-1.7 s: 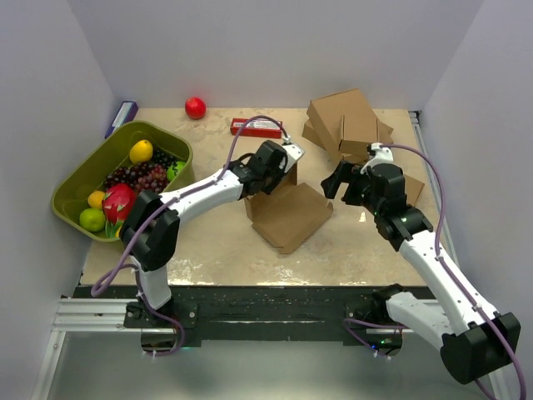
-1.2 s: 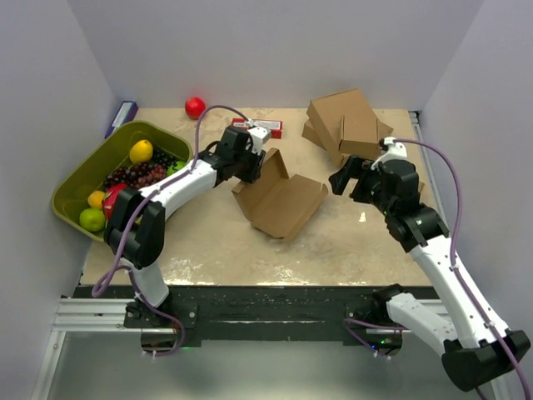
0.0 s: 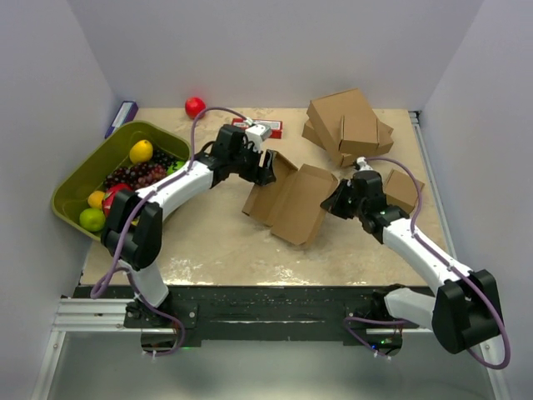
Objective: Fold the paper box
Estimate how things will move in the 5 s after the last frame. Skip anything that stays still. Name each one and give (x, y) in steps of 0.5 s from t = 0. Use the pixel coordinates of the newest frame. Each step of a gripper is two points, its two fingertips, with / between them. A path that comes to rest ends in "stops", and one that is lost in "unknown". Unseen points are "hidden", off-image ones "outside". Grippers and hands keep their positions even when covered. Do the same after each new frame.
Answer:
brown cardboard box with hinged lid: (290, 198) (293, 191) (277, 213) (271, 233) (271, 238) (272, 238) (277, 227) (275, 208) (269, 194) (273, 195) (276, 197)
robot's left gripper: (259, 171)/(274, 178) (240, 147)/(261, 160) (260, 154)/(269, 179) (261, 164)/(264, 191) (266, 178)/(267, 200) (272, 195)/(272, 197) (273, 190)/(273, 190) (258, 170)/(258, 170) (249, 164)/(249, 164) (254, 165)/(254, 165) (256, 167)/(256, 167)
robot's right gripper: (323, 205)/(323, 205) (326, 190)/(327, 190) (303, 199)/(303, 199) (296, 213)/(297, 213) (295, 215)/(295, 215) (296, 213)/(296, 213) (293, 210)/(307, 199) (313, 175)/(343, 169) (331, 176)/(358, 178) (313, 187)/(335, 189) (310, 181)/(322, 181)

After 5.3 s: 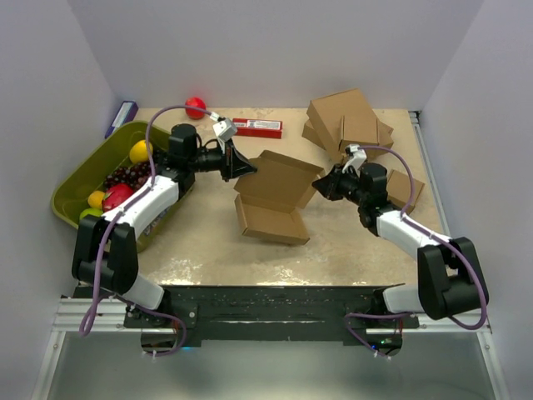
brown cardboard box with hinged lid: (276, 198) (282, 199) (287, 201) (289, 198) (288, 194) (287, 189) (291, 183) (292, 193) (292, 201) (295, 207) (302, 203)
robot's left gripper: (257, 167)/(257, 167) (251, 166)/(255, 171) (257, 177)/(259, 179) (255, 175)/(257, 177) (258, 178)/(258, 178) (257, 171)/(257, 171) (263, 159)/(263, 159) (264, 175)/(265, 175) (266, 180)/(266, 180) (267, 185)/(267, 185) (269, 190)/(269, 190)
robot's right gripper: (313, 183)/(315, 183) (321, 183)/(321, 182) (325, 182)/(325, 182) (329, 180)/(329, 180) (326, 181)/(326, 181) (325, 178)/(325, 178) (326, 161)/(326, 161) (326, 177)/(326, 177) (327, 184)/(327, 184) (328, 192)/(332, 193) (332, 202)/(340, 205)

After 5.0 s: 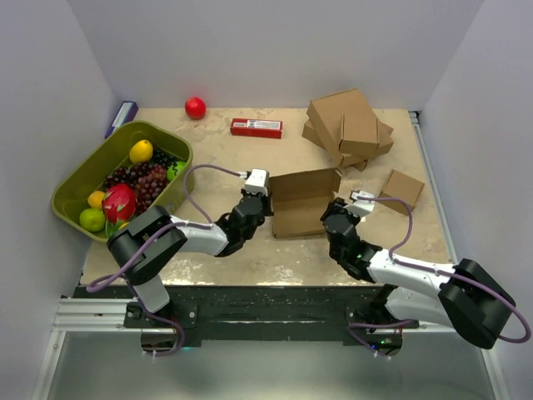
brown cardboard box with hinged lid: (303, 202) (300, 204) (296, 201) (295, 197) (294, 189) (295, 174) (287, 177) (281, 184) (278, 188) (278, 186) (284, 180)
robot's left gripper: (270, 190)/(270, 190) (268, 183)/(268, 183) (263, 179)/(264, 179) (264, 178)/(264, 179) (265, 178)/(266, 178) (245, 164)/(258, 172) (249, 146)/(259, 154) (252, 150)/(259, 157) (254, 149)/(260, 155) (257, 151)/(258, 151) (260, 150)/(260, 150)
robot's right gripper: (330, 202)/(341, 206) (322, 194)/(345, 198) (326, 195)/(346, 197) (326, 183)/(340, 183) (331, 178)/(332, 178) (329, 178)/(329, 178) (320, 182)/(321, 182) (316, 185)/(316, 185) (314, 186)/(314, 186) (313, 184)/(314, 184) (317, 174)/(317, 174)

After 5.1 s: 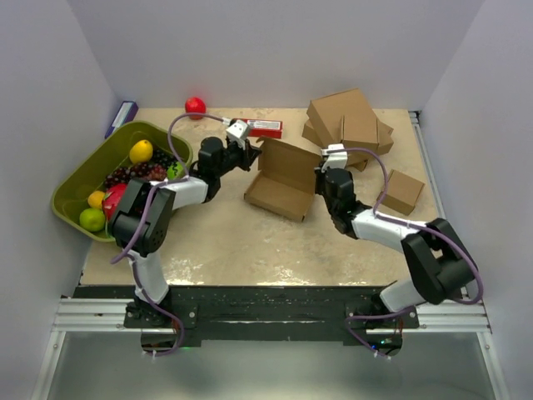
brown cardboard box with hinged lid: (285, 179) (287, 178) (287, 185) (288, 192) (288, 194) (289, 193) stops
robot's left gripper: (261, 150)/(261, 150) (261, 153)/(261, 153) (261, 163)/(261, 163) (261, 174)/(261, 174) (263, 176)/(263, 176) (266, 174)/(266, 174) (269, 173)/(269, 173) (267, 174)/(267, 174) (251, 173)/(262, 177) (254, 167)/(266, 175) (264, 166)/(267, 167)
robot's right gripper: (319, 172)/(319, 172) (322, 161)/(322, 161) (322, 171)/(322, 171) (321, 182)/(321, 182) (321, 188)/(321, 188) (322, 189)/(323, 189) (323, 190)/(324, 190) (324, 192)/(324, 192) (323, 194)/(324, 194) (321, 194)/(321, 194) (319, 193)/(320, 193)

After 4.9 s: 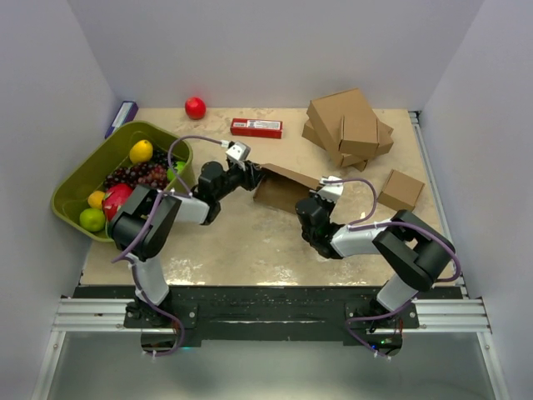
brown cardboard box with hinged lid: (287, 190) (288, 188) (289, 187) (290, 187) (290, 187) (290, 188) (295, 190) (297, 192) (298, 194) stops
robot's left gripper: (260, 165)/(266, 169) (270, 163)/(270, 163) (272, 165)/(272, 165) (272, 165)/(272, 165) (273, 165)/(273, 165) (270, 171)/(270, 171) (272, 179)/(272, 179) (270, 181)/(270, 181) (260, 195)/(268, 199) (248, 193)/(267, 201) (245, 180)/(265, 189)
robot's right gripper: (320, 193)/(320, 193) (320, 193)/(321, 193) (322, 193)/(322, 194) (322, 193)/(322, 194) (322, 193)/(322, 193) (323, 193)/(323, 193) (312, 196)/(332, 201) (306, 207)/(331, 207) (294, 184)/(319, 183) (288, 174)/(310, 175) (287, 184)/(307, 185)

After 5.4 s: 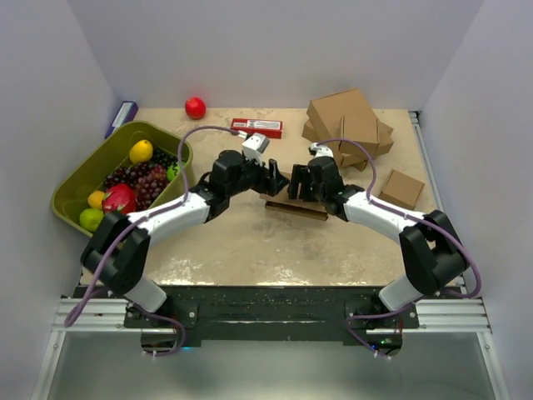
robot's left gripper: (272, 172)/(288, 180) (279, 190)/(289, 193) (279, 193)/(289, 196) (266, 192)/(281, 196) (267, 201)/(278, 204) (265, 197)/(278, 200) (270, 199)/(277, 201) (264, 190)/(278, 195) (264, 189)/(278, 193) (265, 192)/(276, 195) (265, 193)/(275, 195)
robot's right gripper: (288, 190)/(308, 190) (290, 194)/(309, 194) (290, 195)/(308, 196) (290, 195)/(309, 196) (290, 195)/(309, 196) (290, 195)/(308, 196) (290, 196)/(309, 197) (291, 197)/(312, 198) (320, 189)/(343, 193) (323, 202)/(343, 207) (322, 203)/(338, 207)

